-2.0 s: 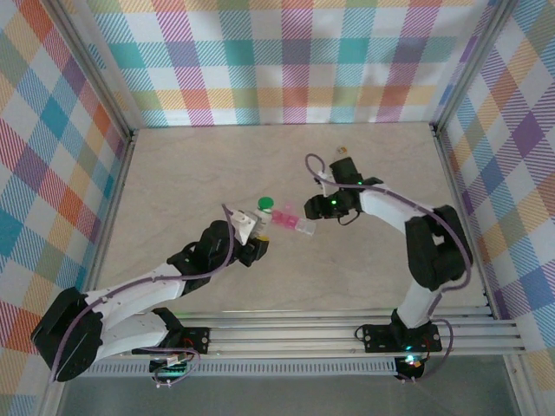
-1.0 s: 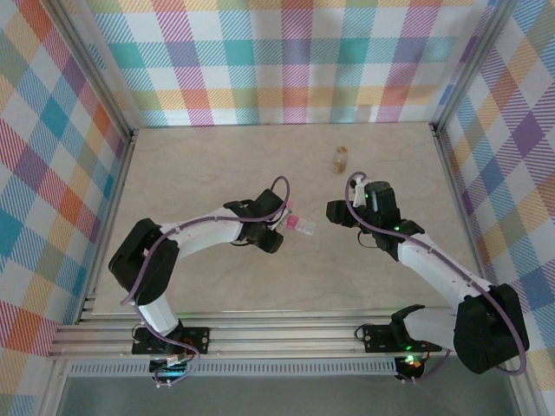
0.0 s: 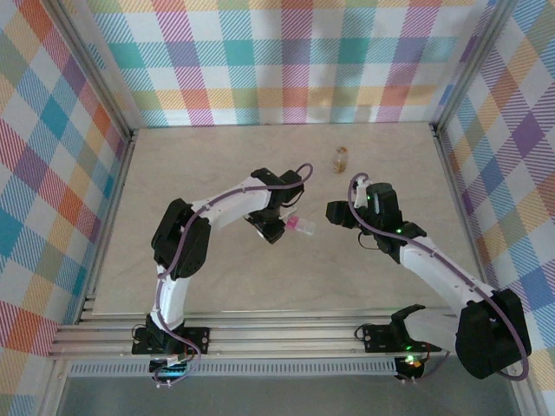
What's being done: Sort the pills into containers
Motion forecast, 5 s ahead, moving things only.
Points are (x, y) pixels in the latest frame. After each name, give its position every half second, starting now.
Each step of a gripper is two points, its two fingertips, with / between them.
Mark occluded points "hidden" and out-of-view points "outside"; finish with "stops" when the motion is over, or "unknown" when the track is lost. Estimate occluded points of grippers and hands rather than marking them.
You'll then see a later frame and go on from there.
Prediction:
robot's left gripper: (259, 228)/(268, 238) (256, 223)/(265, 233) (256, 222)/(263, 234) (257, 220)/(262, 233) (255, 217)/(258, 231) (256, 214)/(258, 228) (256, 214)/(258, 228) (256, 215)/(258, 229) (257, 215)/(259, 229) (268, 206)/(273, 220) (262, 214)/(268, 228)

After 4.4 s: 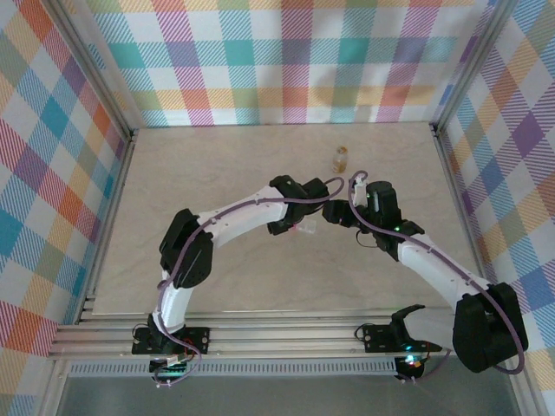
robot's left gripper: (266, 207)/(271, 221) (264, 213)/(270, 226) (261, 215)/(267, 229) (260, 221)/(265, 235) (257, 215)/(261, 229) (256, 213)/(258, 227) (255, 210)/(256, 224) (258, 208)/(256, 222) (258, 211)/(257, 225) (249, 215)/(251, 229) (249, 217)/(255, 230)
robot's right gripper: (323, 206)/(337, 207) (327, 206)/(342, 206) (346, 214)/(364, 214) (344, 212)/(361, 212) (343, 213)/(360, 213) stops

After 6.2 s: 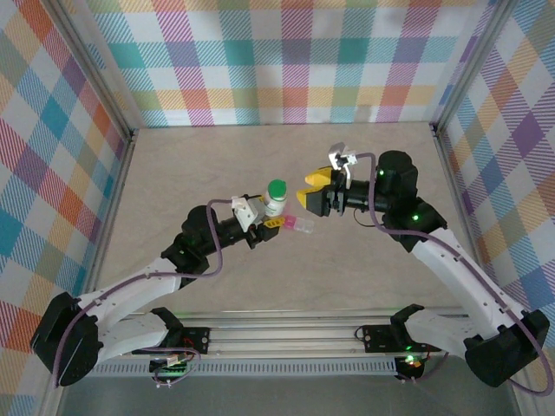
white pill bottle with green cap: (275, 198) (280, 200) (279, 198) (280, 197) (285, 188) (297, 164) (296, 160) (293, 164) stops
robot's left gripper: (274, 203)/(283, 217) (278, 206)/(286, 219) (277, 206)/(285, 219) (280, 207)/(287, 221) (267, 196)/(287, 223) (195, 193)/(229, 195) (183, 212)/(214, 203) (192, 211)/(223, 203) (221, 177)/(247, 168) (265, 155)/(282, 148) (274, 161)/(288, 155)
robot's right gripper: (298, 193)/(306, 179) (280, 208)/(288, 195) (273, 209)/(281, 199) (268, 209)/(276, 199) (276, 195)/(285, 188) (290, 165)/(302, 161) (290, 159)/(300, 156) (284, 166)/(301, 163) (291, 148)/(310, 145) (295, 145)/(308, 145) (294, 149)/(303, 149)

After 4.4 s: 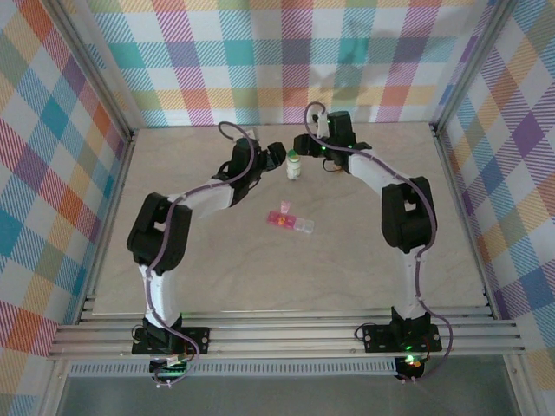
robot's left gripper: (260, 155)/(279, 148) (274, 160)/(288, 154) (281, 160)/(291, 156) (290, 162)/(294, 161) (291, 160)/(295, 159) (286, 161)/(296, 157) (260, 171)/(269, 167) (251, 220)/(260, 217) (257, 224)/(264, 221) stops
robot's right gripper: (295, 143)/(310, 143) (293, 147)/(303, 147) (295, 152)/(302, 153) (297, 155)/(300, 156) (299, 153)/(303, 155) (304, 149)/(311, 152) (310, 159)/(317, 161) (299, 193)/(304, 193) (292, 198)/(293, 198) (283, 206)/(284, 206) (284, 199)/(285, 199)

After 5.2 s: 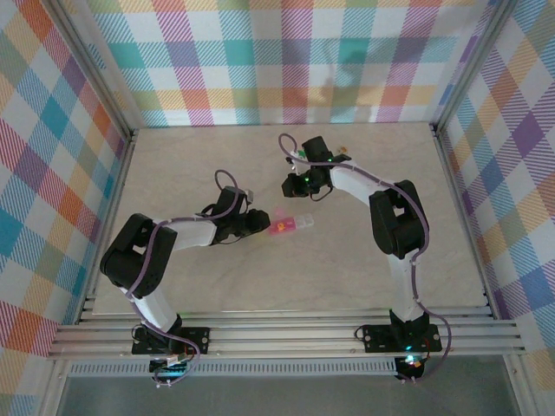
robot's left gripper: (262, 225)/(269, 222) (268, 229)/(272, 228) (269, 228)/(272, 227) (269, 226)/(272, 225) (268, 225)/(272, 224) (268, 224)/(272, 223) (268, 224)/(272, 223) (268, 223)/(272, 221) (267, 223)/(271, 221) (247, 194)/(260, 192) (161, 217)/(195, 208)
robot's right gripper: (283, 194)/(285, 194) (279, 193)/(282, 193) (277, 205)/(279, 204) (277, 211)/(280, 210) (282, 222)/(283, 222) (284, 220)/(284, 220) (284, 226)/(284, 226) (284, 222)/(284, 221) (285, 219)/(285, 219) (315, 200)/(328, 196) (358, 208)/(391, 207)

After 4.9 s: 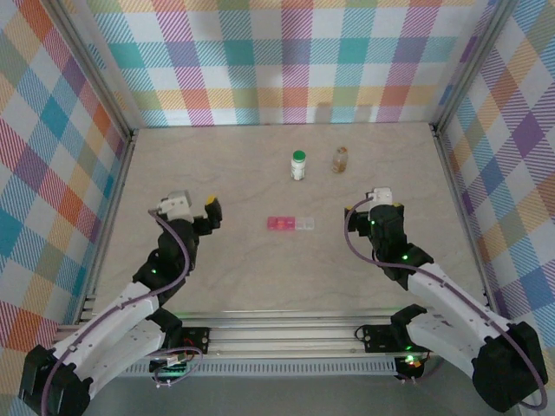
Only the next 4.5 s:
robot's left gripper: (176, 203)/(210, 197) (155, 227)/(187, 219) (171, 211)/(201, 208) (174, 207)/(204, 204) stops
robot's right gripper: (353, 208)/(386, 205) (368, 210)/(399, 212) (379, 203)/(409, 209) (375, 202)/(405, 206) (368, 195)/(397, 195) stops

